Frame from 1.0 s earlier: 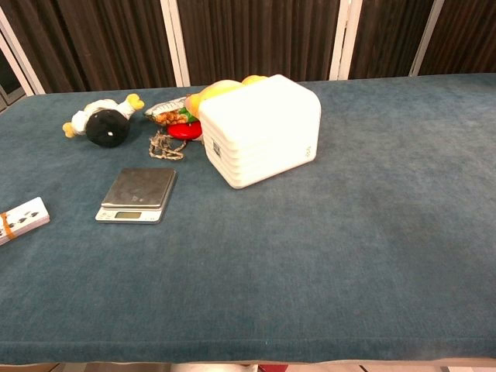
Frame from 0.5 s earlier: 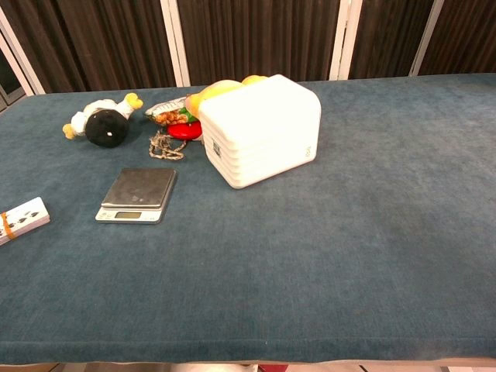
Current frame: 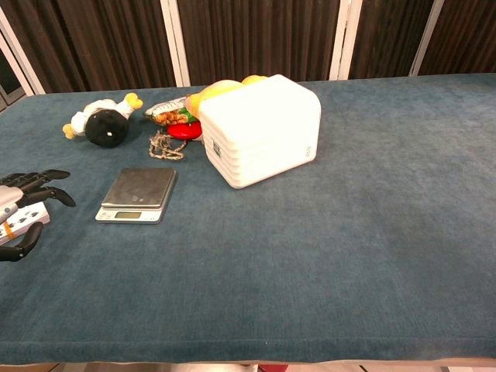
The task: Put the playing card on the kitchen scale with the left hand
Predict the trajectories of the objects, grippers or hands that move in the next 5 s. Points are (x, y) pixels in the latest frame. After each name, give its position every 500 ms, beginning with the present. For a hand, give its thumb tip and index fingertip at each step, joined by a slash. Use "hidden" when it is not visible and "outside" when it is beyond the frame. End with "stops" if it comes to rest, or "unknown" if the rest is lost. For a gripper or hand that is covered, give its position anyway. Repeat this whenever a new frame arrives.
deck of playing cards with orange band: (17, 222) (17, 222) (17, 222) (17, 222) (17, 222) (17, 222) (17, 222) (15, 222) (21, 219) (35, 188) (100, 179)
left robot hand: (40, 223)/(74, 205) (59, 228)/(92, 208) (64, 231)/(98, 212) (69, 233)/(104, 214) (69, 236)/(104, 215) (70, 227)/(105, 188) (23, 235)/(53, 177) (0, 245)/(22, 193) (9, 239)/(37, 203) (24, 211)/(48, 172) (89, 201)/(112, 163)

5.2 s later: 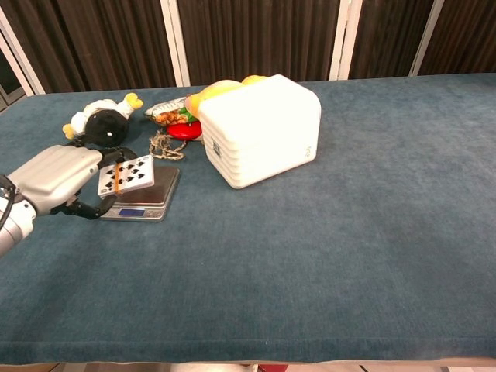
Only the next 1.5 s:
deck of playing cards with orange band: (126, 176) (139, 184) stops
left robot hand: (115, 197)/(138, 159) (127, 204)/(147, 167) (121, 197)/(138, 139) (0, 184)/(19, 126)

